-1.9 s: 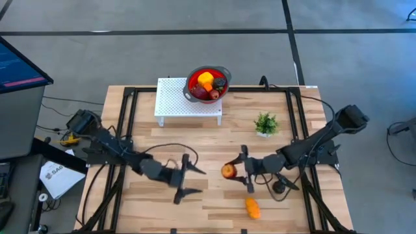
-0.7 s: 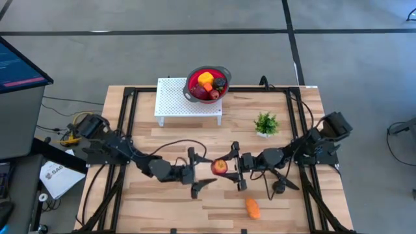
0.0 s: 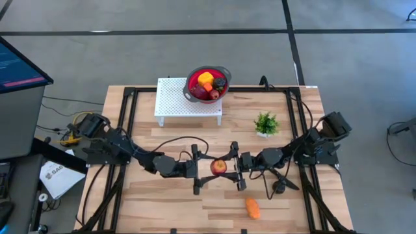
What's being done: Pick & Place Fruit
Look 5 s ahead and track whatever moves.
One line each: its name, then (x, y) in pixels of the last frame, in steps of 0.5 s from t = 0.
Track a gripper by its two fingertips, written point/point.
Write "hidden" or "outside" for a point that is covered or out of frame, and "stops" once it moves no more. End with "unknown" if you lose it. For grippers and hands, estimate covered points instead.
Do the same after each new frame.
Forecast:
red-yellow apple: (218, 167) (218, 166) (218, 163) (218, 161) (218, 160) (210, 165) (204, 123) (198, 82) (195, 73) (195, 76) (194, 77)
robot's left gripper: (219, 156)/(221, 172) (217, 157)/(219, 173) (214, 150)/(217, 170) (217, 151)/(219, 168) (217, 154)/(218, 167) (209, 158)/(211, 170) (182, 95)/(191, 105) (191, 72)/(199, 78) stops
robot's right gripper: (217, 175)/(215, 162) (216, 173)/(215, 160) (216, 169)/(215, 157) (215, 166)/(214, 154) (215, 167)/(215, 152) (225, 168)/(224, 151) (217, 180)/(215, 164) (210, 176)/(209, 161) (211, 180)/(210, 165) stops

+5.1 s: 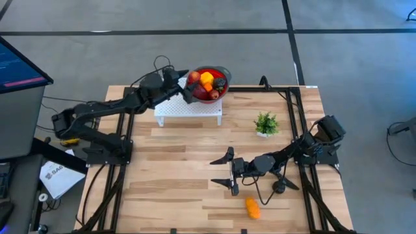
dark round fruit: (279, 187) (279, 187) (279, 187) (279, 187) (263, 187) (248, 186) (228, 137) (208, 79) stops
robot's left gripper: (190, 71)/(200, 81) (208, 129)/(209, 145) (213, 166)/(213, 180) (216, 166)/(217, 179) stops
robot's right gripper: (211, 180)/(210, 165) (224, 189)/(223, 174) (267, 201)/(267, 187) (278, 194)/(281, 182) (275, 193)/(278, 183) (247, 191)/(248, 181) (220, 147)/(222, 137) (206, 82)/(211, 74) (205, 77)/(210, 70) (209, 82)/(214, 74) (207, 82)/(213, 72)

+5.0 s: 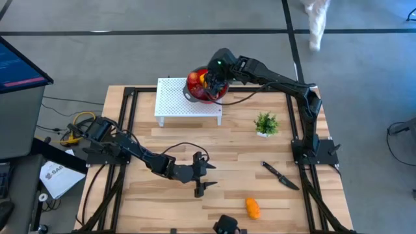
oblong orange fruit: (252, 208) (252, 208) (252, 208) (252, 208) (252, 208) (254, 209) (261, 214) (265, 218) (255, 221) (252, 222) hidden
robot's right gripper: (207, 82)/(213, 72) (206, 80)/(212, 70) (207, 87)/(212, 76) (219, 136)/(220, 123) (248, 190)/(243, 177) (249, 209)/(239, 201) (263, 215)/(248, 209) (269, 219)/(253, 213) (255, 207)/(246, 195) (259, 221)/(246, 210) (258, 225)/(243, 219)

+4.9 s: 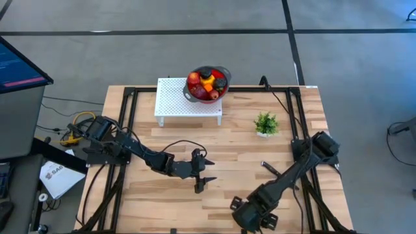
oblong orange fruit: hidden (246, 222) (243, 222) (240, 206) (237, 187) (231, 171) (222, 166) (219, 164) (218, 163) (217, 144) (212, 88)
robot's left gripper: (215, 164)/(217, 177) (214, 164)/(216, 178) (211, 164)/(214, 177) (211, 164)/(214, 177) (212, 164)/(214, 177) (212, 165)/(214, 178) (215, 161)/(217, 177) (219, 152)/(220, 169) (219, 157)/(220, 167) (219, 143)/(222, 154) (211, 72)/(218, 82)
robot's right gripper: (258, 226)/(244, 218) (255, 221)/(241, 217) (252, 222)/(239, 217) (248, 222)/(240, 217) (240, 191)/(236, 183) (232, 172)/(232, 162) (224, 168)/(225, 157) (219, 171)/(219, 159) (217, 170)/(219, 159) (221, 175)/(223, 161) (219, 171)/(221, 157)

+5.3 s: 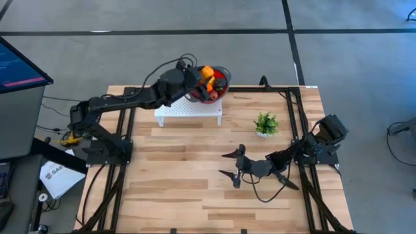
oblong orange fruit: (205, 73) (205, 76) (205, 78) (207, 82) stops
black knife: (280, 176) (280, 176) (280, 176) (280, 176) (280, 176) (280, 176) (280, 176) (278, 175) (261, 174) (217, 171) (210, 170)
robot's left gripper: (205, 66)/(212, 76) (203, 69)/(210, 79) (202, 68)/(210, 79) (203, 69)/(211, 80) (201, 67)/(210, 78) (205, 92)/(212, 107) (202, 145)/(204, 159) (192, 152)/(195, 163) (193, 150)/(195, 162) (201, 165)/(200, 179) (193, 164)/(194, 178)
robot's right gripper: (219, 171)/(221, 157) (219, 171)/(221, 157) (219, 171)/(221, 157) (219, 171)/(221, 157) (219, 171)/(221, 157) (229, 165)/(235, 153) (262, 176)/(263, 164) (269, 174)/(273, 164) (248, 176)/(249, 172) (206, 174)/(206, 170) (200, 173)/(200, 169)

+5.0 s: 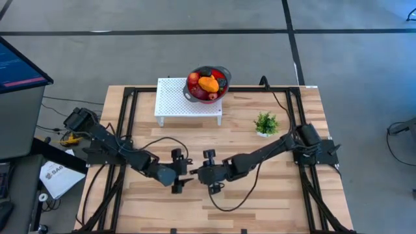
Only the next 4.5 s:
black knife: (210, 170) (208, 166) (207, 163) (207, 163) (206, 162) (200, 165) (192, 141) (177, 102) (163, 77) (164, 85)
robot's left gripper: (193, 164)/(194, 178) (194, 163)/(195, 172) (195, 160)/(197, 167) (196, 160)/(198, 167) (196, 161)/(197, 165) (185, 166)/(187, 169) (178, 154)/(181, 157) (166, 115)/(170, 117) (158, 95)/(161, 96) (153, 96)/(156, 97)
robot's right gripper: (200, 173)/(200, 169) (200, 170)/(199, 165) (200, 166)/(200, 161) (200, 166)/(200, 161) (205, 168)/(204, 158) (225, 167)/(227, 156) (240, 165)/(246, 155) (229, 163)/(235, 153) (225, 165)/(230, 154) (224, 165)/(230, 154)

